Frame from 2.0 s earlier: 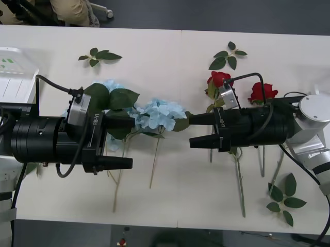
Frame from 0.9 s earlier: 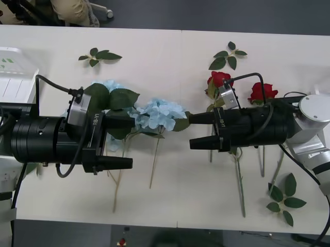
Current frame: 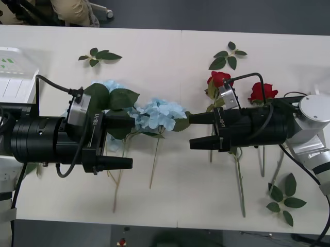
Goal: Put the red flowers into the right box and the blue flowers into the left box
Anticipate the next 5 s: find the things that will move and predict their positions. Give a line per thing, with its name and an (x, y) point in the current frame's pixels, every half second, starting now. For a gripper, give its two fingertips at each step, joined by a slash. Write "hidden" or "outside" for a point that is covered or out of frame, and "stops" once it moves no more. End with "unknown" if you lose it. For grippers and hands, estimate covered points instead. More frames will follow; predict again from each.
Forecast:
blue hydrangea: (87, 129) (87, 129) (87, 129) (87, 129) (87, 129) (86, 129) (81, 129) (65, 116) hidden hidden hidden
red rose: (287, 136) (287, 136) (287, 136) (287, 136) (287, 136) (288, 137) (293, 137) (315, 110) hidden hidden hidden
robot's left gripper: (132, 161)/(134, 125) (131, 162)/(134, 127) (87, 138)/(85, 129) (80, 138)/(60, 152) (95, 133)/(71, 144) (97, 139)/(72, 149) (97, 135)/(81, 140) (79, 134)/(79, 134) outside outside outside
robot's right gripper: (189, 142)/(188, 120) (196, 151)/(197, 133) (230, 139)/(242, 136) (264, 127)/(288, 137) (289, 132)/(314, 144) (275, 131)/(297, 140) (289, 136)/(290, 137) (296, 114)/(296, 114) outside outside outside

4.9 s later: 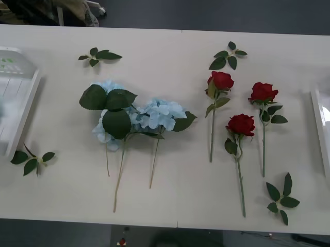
blue hydrangea: (107, 113) (107, 113) (108, 116) (99, 112) (83, 104) (73, 99) hidden hidden hidden hidden hidden
red rose: (266, 116) (266, 116) (265, 115) (282, 100) (310, 76) (327, 62) hidden hidden hidden hidden hidden
robot's left gripper: outside (61, 104)/(34, 104) (113, 119)/(88, 117) (110, 125)/(99, 124) (93, 120)/(93, 120) (8, 93)/(8, 93) outside outside (38, 100)/(11, 88) (117, 160)/(92, 151) (135, 151)/(110, 142)
robot's right gripper: outside (286, 101)/(313, 104) (253, 105)/(276, 110) (256, 109)/(262, 110) (274, 104)/(274, 104) outside outside outside (276, 133)/(299, 128) (245, 147)/(266, 148) (224, 144)/(245, 146)

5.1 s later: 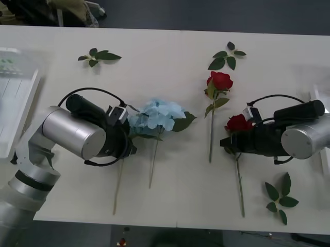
blue hydrangea: (122, 144) (117, 140) (87, 126) (54, 127) (21, 129) (2, 130) hidden hidden hidden (4, 125) (4, 125)
blue hydrangea: (162, 128) (162, 128) (162, 128) (162, 128) (162, 128) (162, 128) (162, 128) (162, 127) (163, 124) (142, 117) (89, 106)
red rose: (217, 103) (217, 103) (217, 103) (217, 103) (217, 103) (217, 103) (217, 103) (217, 103) (215, 103) (229, 98) (266, 85)
robot's left gripper: (134, 150)/(110, 141) (125, 143)/(116, 140) (95, 133)/(95, 133) outside outside outside (35, 111)/(15, 96) (137, 138)/(116, 127) (165, 120)/(144, 110) (161, 117)/(156, 114) (152, 116)/(152, 116)
robot's right gripper: (222, 143)/(242, 146) (233, 135)/(239, 136) (236, 137)/(236, 137) (329, 88)/(329, 88) outside outside (313, 101)/outside (249, 100)/(272, 108) (201, 94)/(221, 100) (196, 97)/(212, 101) (212, 97)/(212, 97)

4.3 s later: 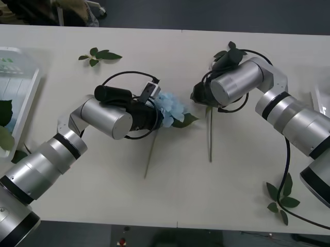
blue hydrangea: (163, 122) (110, 111) (57, 99) (14, 90) (11, 92) (9, 94) (8, 95) (9, 91) (10, 87) stops
red rose: (214, 103) (251, 90) (288, 77) (318, 67) hidden hidden hidden hidden hidden hidden hidden
robot's left gripper: (163, 117)/(150, 111) (159, 117)/(159, 117) (117, 103)/(116, 103) outside outside outside (11, 97)/outside (51, 80)/(29, 64) (142, 139)/(127, 123) (150, 162)/(143, 134) (148, 168)/(144, 137)
robot's right gripper: (193, 97)/(213, 101) (209, 96)/(212, 97) (226, 97)/(226, 97) outside outside outside (315, 112)/outside (281, 138)/(291, 116) (223, 151)/(226, 125) (212, 147)/(212, 122) (213, 145)/(213, 119)

